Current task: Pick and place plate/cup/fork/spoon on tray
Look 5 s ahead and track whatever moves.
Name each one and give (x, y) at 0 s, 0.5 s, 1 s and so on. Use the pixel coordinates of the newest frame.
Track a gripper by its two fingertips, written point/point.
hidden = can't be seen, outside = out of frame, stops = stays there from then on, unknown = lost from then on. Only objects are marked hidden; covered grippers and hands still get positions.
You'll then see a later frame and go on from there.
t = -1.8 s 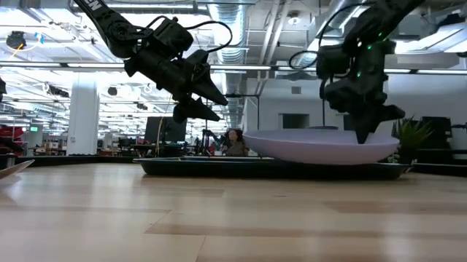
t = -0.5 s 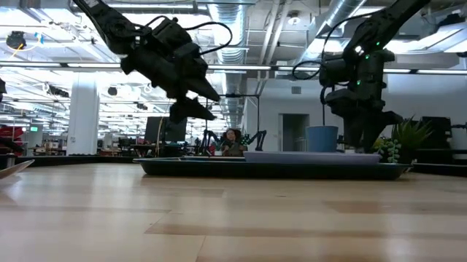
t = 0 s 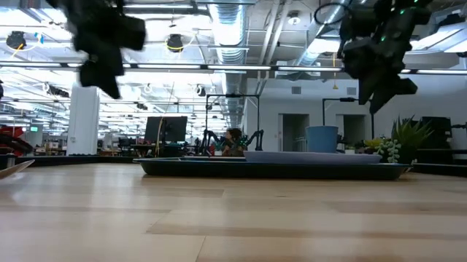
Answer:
fork with red handle: hidden hidden hidden hidden hidden hidden (52, 178) (163, 74) (183, 111) (201, 142) (214, 152)
robot's left gripper: (118, 98)/(123, 78) outside outside outside outside outside outside (121, 61)/(121, 61) (185, 97)/(185, 97) (207, 120)/(207, 120) (216, 141)/(216, 141)

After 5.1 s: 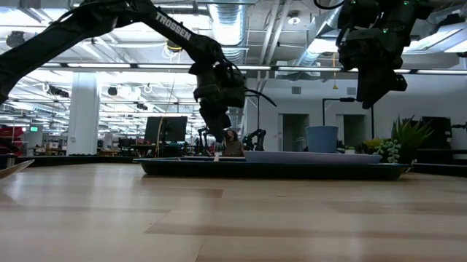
spoon with red handle: (9, 172) (9, 172) (9, 172) (9, 172) (9, 172) (9, 172) (9, 172) (15, 167) (45, 146) (75, 125) (114, 115)
robot's left gripper: (219, 141)/(219, 141) (219, 146)/(218, 146) (218, 149)/(217, 148) (218, 149)/(218, 148) (204, 113)/(205, 105) (146, 54)/(139, 39) (86, 119)/(65, 103) (50, 165)/(19, 149) (22, 182)/(1, 172) (12, 166)/(12, 165) (175, 103)/(175, 103)

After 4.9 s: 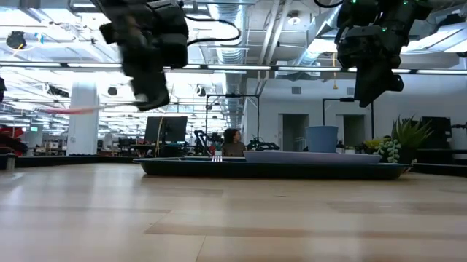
spoon with red handle: (98, 108) (175, 142) (185, 158) (191, 160) stops
robot's left gripper: (155, 99)/(155, 99) (193, 129)/(193, 129) (192, 154)/(192, 154) (195, 155)/(196, 154) (193, 157)/(194, 156) (192, 161)/(192, 160) (193, 161)/(195, 159) (197, 131)/(201, 124) (189, 19)/(190, 12) (152, 26)/(150, 14) (129, 50)/(127, 38)
robot's right gripper: (357, 98)/(363, 106) (357, 98)/(363, 106) (357, 98)/(363, 106) (357, 98)/(363, 106) (357, 98)/(363, 106) (357, 98)/(363, 106) (357, 98)/(363, 106) (346, 85)/(351, 94) outside outside/(357, 5) (379, 7)/(373, 21)

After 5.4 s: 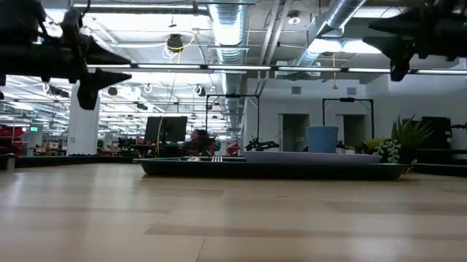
robot's right gripper: (369, 26)/(363, 41) (362, 52)/(358, 64) (362, 68)/(358, 79) stops

